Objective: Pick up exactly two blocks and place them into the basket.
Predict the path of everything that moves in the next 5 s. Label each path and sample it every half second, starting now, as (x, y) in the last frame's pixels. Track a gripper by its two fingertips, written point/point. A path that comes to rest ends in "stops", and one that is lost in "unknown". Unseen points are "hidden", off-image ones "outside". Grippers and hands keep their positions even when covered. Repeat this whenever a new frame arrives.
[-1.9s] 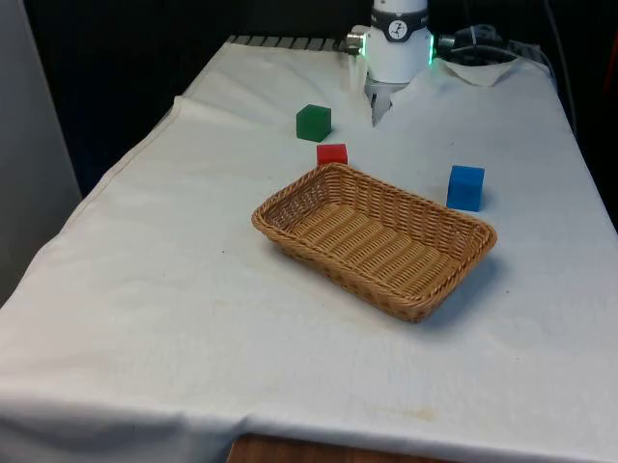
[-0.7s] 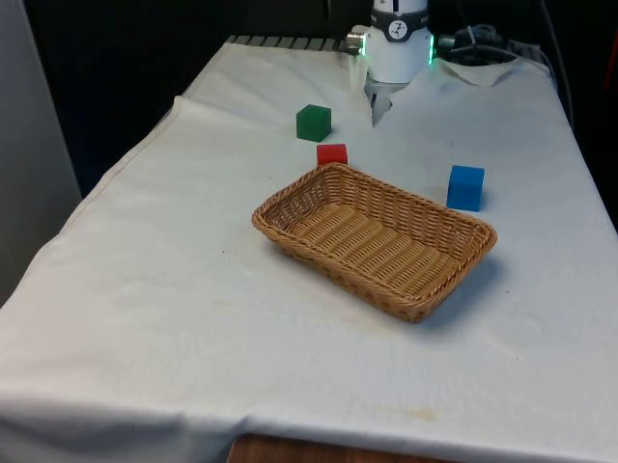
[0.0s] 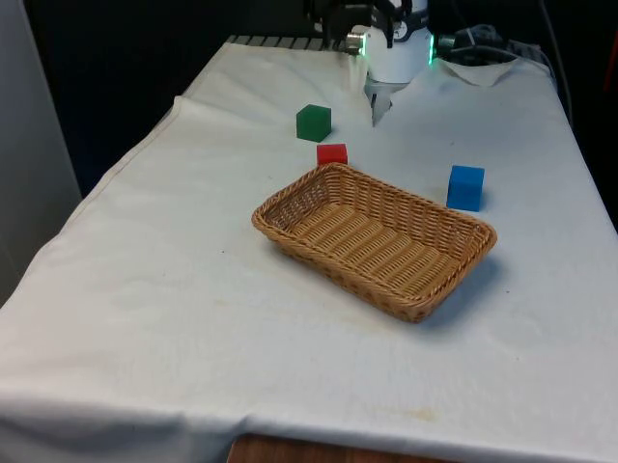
black two-finger gripper: (326, 47)/(390, 48) (326, 72)/(385, 76) (323, 92)/(377, 96) (309, 94)/(360, 99) (296, 95)/(345, 100) (296, 101)/(343, 106) (288, 105)/(332, 114) (286, 108)/(329, 117) (290, 109)/(333, 119) (294, 111)/(337, 121) (301, 112)/(334, 121)

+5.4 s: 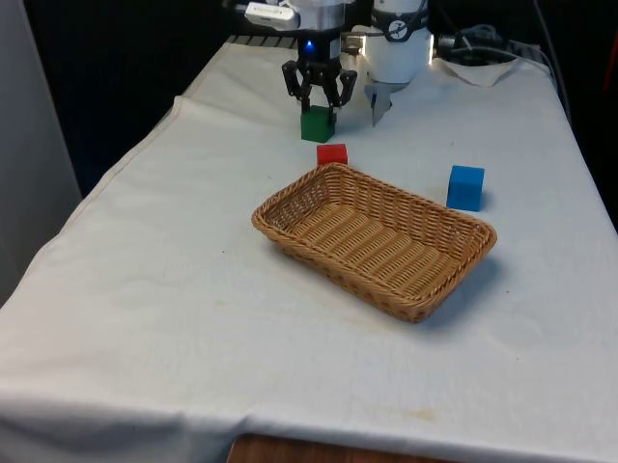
green cube: (318, 124) (317, 116) (315, 104) (307, 90) (308, 85) (312, 82) (318, 82) (335, 95) (352, 121) (370, 156) (388, 196)
black two-finger gripper: (306, 113)/(332, 121) (305, 104)/(332, 113) (301, 92)/(330, 102) (293, 79)/(323, 88) (293, 74)/(325, 83) (296, 70)/(330, 80) (302, 69)/(337, 79) (318, 85)/(356, 95) (334, 113)/(374, 122) (350, 149)/(393, 158) (368, 188)/(411, 197)

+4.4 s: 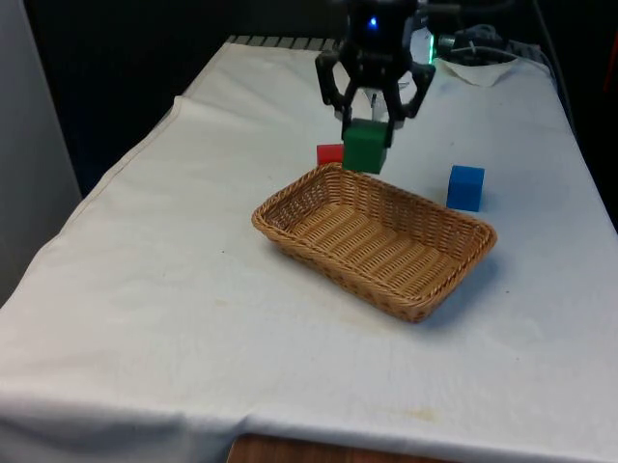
green cube: (365, 146) (383, 185) (402, 225) (407, 248) stops
black two-finger gripper: (346, 139)/(388, 148) (363, 178)/(406, 187) (381, 217)/(424, 226) (377, 227)/(443, 238) (380, 199)/(455, 209) (389, 162)/(466, 170) (412, 138)/(487, 144) (424, 141)/(494, 147) (431, 153)/(497, 159) (440, 165)/(505, 171) (446, 181)/(503, 187)

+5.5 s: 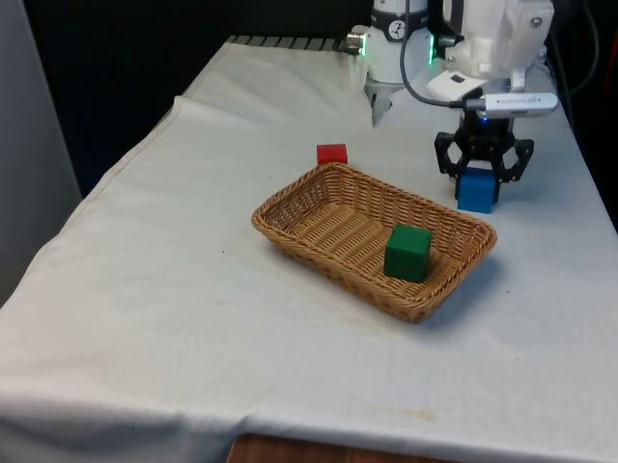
blue cube: (476, 190) (479, 185) (461, 161) (442, 142) (420, 139) (397, 150) (380, 169) (365, 189) (350, 209) (347, 213) (347, 213)
black two-finger gripper: (458, 199)/(495, 203) (460, 191)/(498, 195) (442, 170)/(481, 173) (422, 153)/(463, 156) (400, 150)/(442, 153) (376, 161)/(417, 164) (356, 177)/(400, 179) (337, 192)/(386, 195) (319, 208)/(371, 210) (318, 198)/(376, 198) (321, 181)/(387, 179)

